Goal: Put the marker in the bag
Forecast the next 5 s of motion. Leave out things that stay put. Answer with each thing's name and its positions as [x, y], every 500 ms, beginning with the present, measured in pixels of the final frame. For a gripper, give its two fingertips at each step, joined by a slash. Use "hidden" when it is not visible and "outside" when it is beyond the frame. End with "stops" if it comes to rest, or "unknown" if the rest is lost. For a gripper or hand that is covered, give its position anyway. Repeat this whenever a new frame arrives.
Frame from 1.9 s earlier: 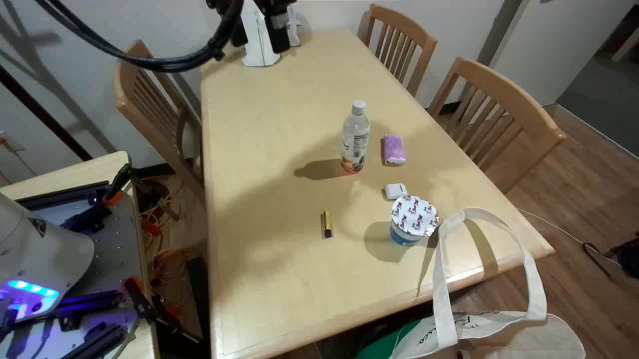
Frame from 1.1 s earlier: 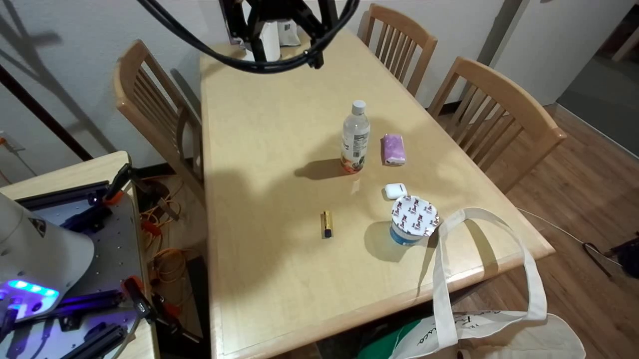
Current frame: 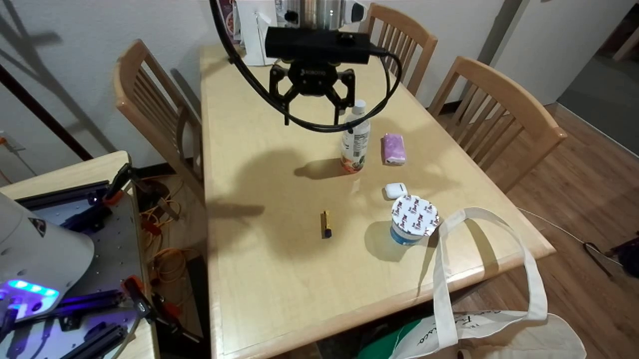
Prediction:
yellow marker with black cap: [326, 224] [326, 224] [326, 224] [326, 224] [326, 224] [326, 224] [326, 224] [326, 224] [326, 236] [326, 239] [326, 242]
gripper: [333, 127]/[289, 124] [344, 159]/[305, 152] [363, 187]/[328, 178] [371, 195]/[336, 183] [359, 203]/[323, 188] [357, 203]/[324, 188] [353, 222]/[323, 207] [356, 224]/[326, 208] [361, 238]/[329, 222] stops

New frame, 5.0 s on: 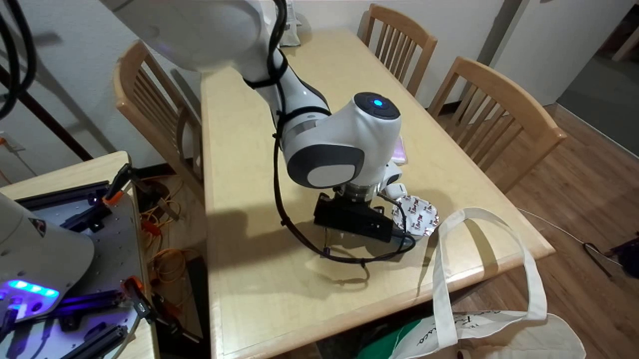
gripper: [362, 235]/[327, 226] [363, 234]/[327, 229] [362, 233]/[326, 230] [350, 232]/[316, 230] [347, 236]/[313, 231] [346, 246]/[312, 237] [348, 253]/[313, 240] [344, 251]/[317, 241] [336, 247]/[326, 243] [334, 249]/[328, 243] [361, 263]/[356, 255]

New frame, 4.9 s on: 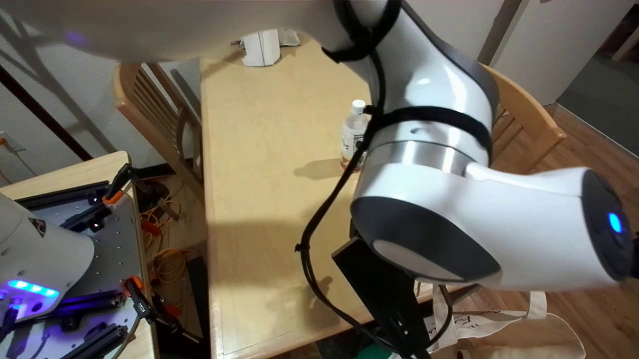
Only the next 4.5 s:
cream canvas tote bag: [481, 319] [479, 321] [479, 321] [479, 323] [479, 325] [479, 326] [479, 329] [477, 333] [474, 336] [473, 337]
gripper: [357, 257]/[352, 250] [377, 275]/[372, 266] [393, 272]/[388, 263] [448, 279]/[443, 269] [488, 290]/[484, 279] [505, 289]/[502, 278] outside/[567, 345] outside [481, 342]/[470, 323] outside/[483, 327]

